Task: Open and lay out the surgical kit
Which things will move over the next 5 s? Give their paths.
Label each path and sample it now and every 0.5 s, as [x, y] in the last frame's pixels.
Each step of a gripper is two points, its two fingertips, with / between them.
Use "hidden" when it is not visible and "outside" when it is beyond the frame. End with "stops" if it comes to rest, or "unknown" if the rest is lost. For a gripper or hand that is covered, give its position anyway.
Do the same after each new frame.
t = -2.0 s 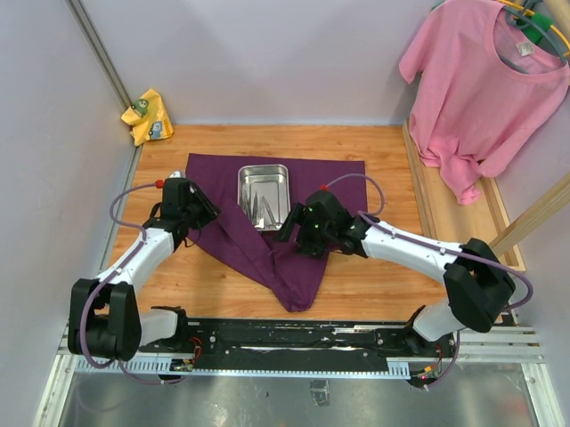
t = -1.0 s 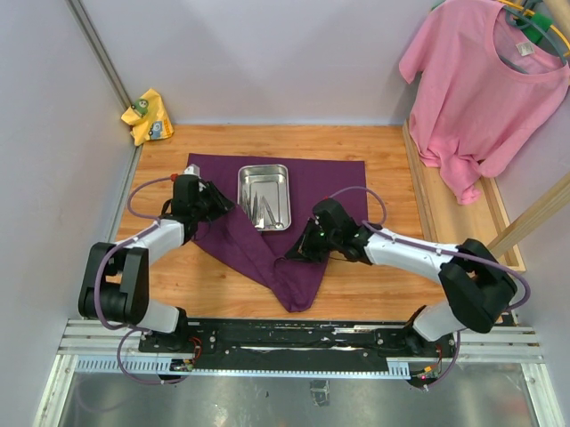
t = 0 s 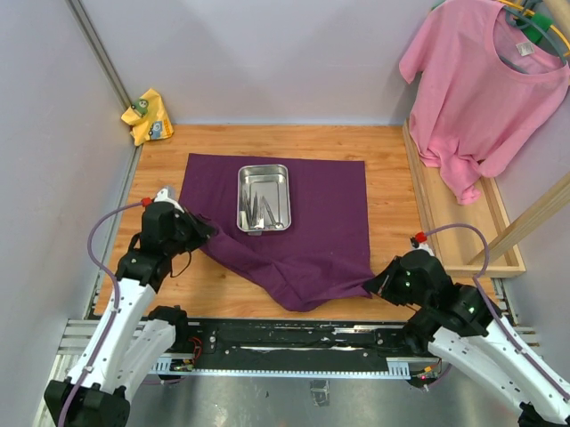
purple cloth: [281, 226] [282, 230] [281, 236] [280, 242] [279, 243] [279, 243] [279, 243] [279, 243] [281, 239] [288, 229] [293, 223]
steel instrument tray: [264, 197] [264, 198] [265, 198] [265, 198] [265, 198] [265, 198] [265, 198] [265, 198] [266, 195] [271, 188] [276, 184]
steel tweezers: [255, 210] [255, 210] [256, 210] [256, 210] [256, 210] [256, 210] [256, 210] [256, 210] [257, 207] [262, 200] [267, 196]
robot's left gripper: [214, 229]/[214, 228] [203, 239]/[203, 238] [189, 246]/[190, 245] [167, 233]/[189, 210] [190, 185]/[212, 163] [187, 180]/[208, 164] [196, 190]/[213, 180] [207, 188]/[207, 188] [211, 183]/[211, 183] [218, 164]/[218, 164] [215, 157]/[218, 156]
robot's right gripper: [366, 284]/[367, 285] [380, 291]/[380, 292] [377, 295]/[380, 297] [368, 287]/[381, 290] [354, 198]/[369, 202] [352, 176]/[370, 179] [353, 184]/[367, 186] [358, 187]/[361, 188] [359, 185]/[359, 185] [363, 168]/[363, 168] [370, 163]/[370, 163]

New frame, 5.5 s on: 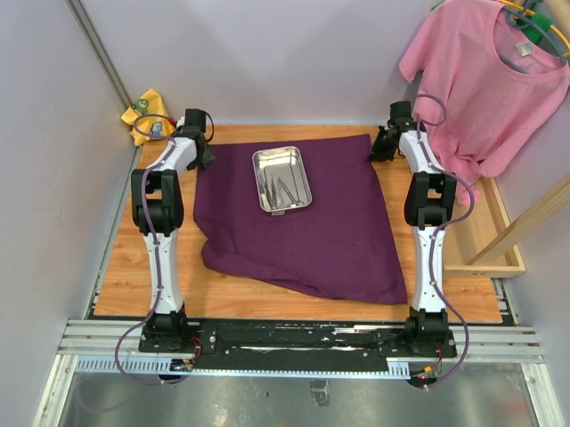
robot's left gripper: [194, 168]/[205, 162] [203, 164]/[203, 164] [205, 153]/[205, 153] [198, 152]/[212, 145] [187, 135]/[203, 123] [174, 137]/[191, 125] [177, 146]/[193, 134] [182, 150]/[197, 138] stops
robot's right gripper: [370, 161]/[370, 161] [369, 159]/[369, 159] [369, 156]/[369, 157] [367, 153]/[374, 158] [297, 164]/[309, 162] [229, 244]/[238, 233] [211, 250]/[222, 234] [214, 253]/[223, 239] [217, 249]/[218, 248] [210, 254]/[211, 253] [207, 281]/[210, 277]

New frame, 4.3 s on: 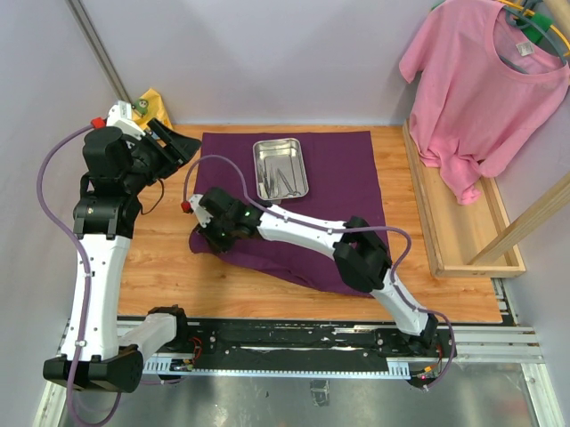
robot's left gripper: [184, 151]/[199, 140] [184, 151]/[199, 140] [184, 152]/[199, 141] [192, 160]/[206, 148] [205, 176]/[218, 165] [212, 179]/[218, 174] [212, 176]/[215, 174] [211, 167]/[213, 165] [195, 169]/[210, 160] [187, 170]/[199, 162] [196, 162]/[196, 162]
robot's right gripper: [213, 251]/[213, 250] [212, 274]/[213, 273] [199, 291]/[207, 282] [278, 256]/[290, 250] [353, 208]/[370, 211] [367, 203]/[381, 207] [368, 207]/[382, 210] [365, 198]/[379, 202] stops

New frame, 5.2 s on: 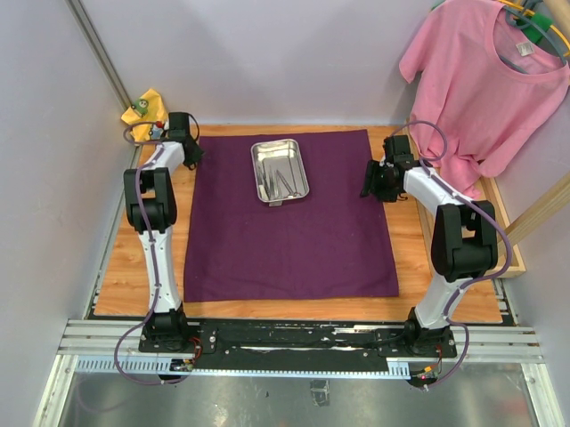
steel instrument tray: [280, 171] [281, 168] [281, 168] [281, 171] [286, 191] [293, 226] [295, 246] [295, 246] [295, 246] [296, 246] [309, 246]
steel tweezers: [272, 182] [272, 180] [272, 180] [273, 183] [278, 203] [286, 238] [293, 257] [293, 258] [293, 258] [293, 258] [305, 258]
robot's left gripper: [197, 160]/[197, 160] [201, 154]/[202, 153] [194, 142]/[204, 135] [205, 173]/[214, 166] [212, 173]/[223, 167] [224, 182]/[235, 177] [229, 194]/[241, 189] [245, 218]/[252, 216] [252, 245]/[254, 245] [262, 255]/[264, 255] [278, 251]/[279, 251]
robot's right gripper: [362, 196]/[376, 200] [357, 195]/[372, 199] [304, 175]/[319, 173] [305, 188]/[312, 186] [315, 208]/[318, 208] [323, 251]/[325, 251] [321, 272]/[330, 271] [339, 238]/[350, 238] [340, 244]/[351, 242] [334, 243]/[344, 242] [334, 244]/[344, 243]

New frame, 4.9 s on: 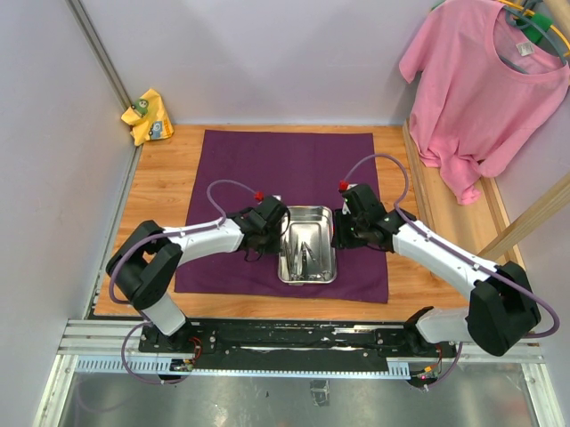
steel instrument tray: [307, 246] [318, 246] [322, 246] stops
steel tweezers: [304, 258] [311, 258] [314, 258] [315, 257] [315, 257] [315, 257] [315, 257] [312, 242] [303, 229] [293, 228] [291, 226]
robot's left gripper: [277, 251]/[278, 251] [288, 252]/[289, 252] [289, 259]/[293, 259] [280, 250]/[294, 251] [272, 251]/[286, 252] [269, 251]/[283, 252] [269, 251]/[282, 252] [274, 243]/[287, 244] [290, 239]/[301, 241] [282, 238]/[293, 239] [279, 239]/[289, 241]
robot's right gripper: [334, 244]/[343, 242] [333, 245]/[343, 243] [325, 242]/[334, 241] [316, 235]/[325, 234] [314, 236]/[321, 235] [310, 239]/[315, 239] [313, 240]/[313, 240] [310, 217]/[310, 217] [302, 210]/[302, 210] [295, 208]/[295, 208] [293, 207]/[293, 207]

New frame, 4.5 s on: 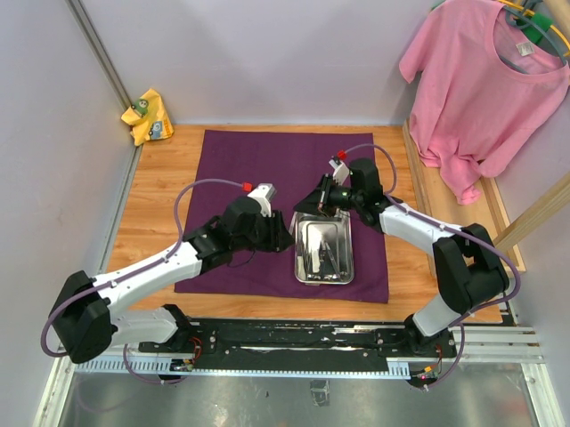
steel tweezers: [293, 228] [291, 226] [289, 224] [287, 221] [287, 220] hidden hidden hidden hidden hidden [216, 161]
robot's left gripper: [283, 238]/[294, 239] [278, 239]/[289, 241] [287, 240]/[297, 243] [288, 242]/[292, 243] [286, 241]/[286, 241] [275, 203]/[275, 203] [238, 162]/[238, 162] [216, 164]/[216, 164] [215, 168]/[216, 168] [210, 168]/[218, 167] [235, 150]/[244, 149]
robot's right gripper: [295, 208]/[295, 208] [293, 207]/[293, 207] [290, 205]/[290, 205] [286, 201]/[286, 201] [289, 198]/[289, 201] [311, 192]/[328, 199] [328, 214]/[350, 216] [329, 220]/[351, 222] [326, 220]/[348, 223] [326, 220]/[348, 223] [321, 228]/[340, 229]

